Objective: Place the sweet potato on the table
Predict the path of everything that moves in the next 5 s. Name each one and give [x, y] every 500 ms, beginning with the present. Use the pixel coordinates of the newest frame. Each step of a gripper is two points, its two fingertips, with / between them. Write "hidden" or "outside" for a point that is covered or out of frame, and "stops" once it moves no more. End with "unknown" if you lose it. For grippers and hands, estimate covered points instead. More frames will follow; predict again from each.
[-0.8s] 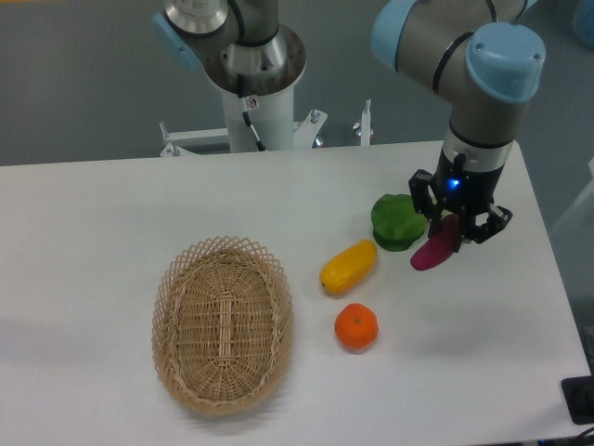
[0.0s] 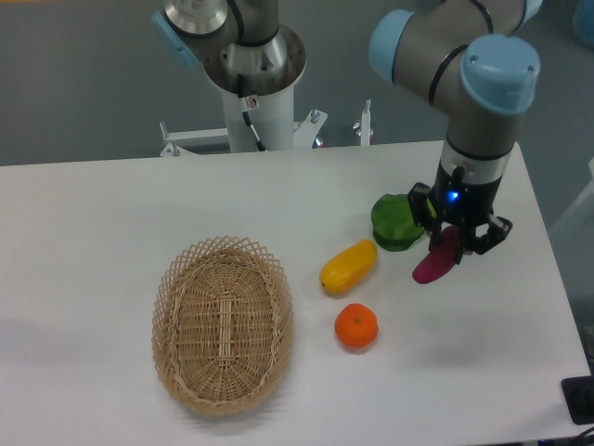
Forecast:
purple sweet potato: [437, 256] [441, 291] [446, 326] [443, 341] [438, 348] [431, 350] [426, 348] stops
gripper: [456, 255]/[435, 245] [458, 297]/[436, 289] [463, 330]/[443, 322] [460, 344]/[441, 335] [455, 352]/[436, 343] [447, 349]/[427, 340] [443, 348]/[423, 338] [439, 350]/[418, 339] [456, 356]/[411, 333] [493, 360]/[438, 337] [496, 290]/[437, 268]

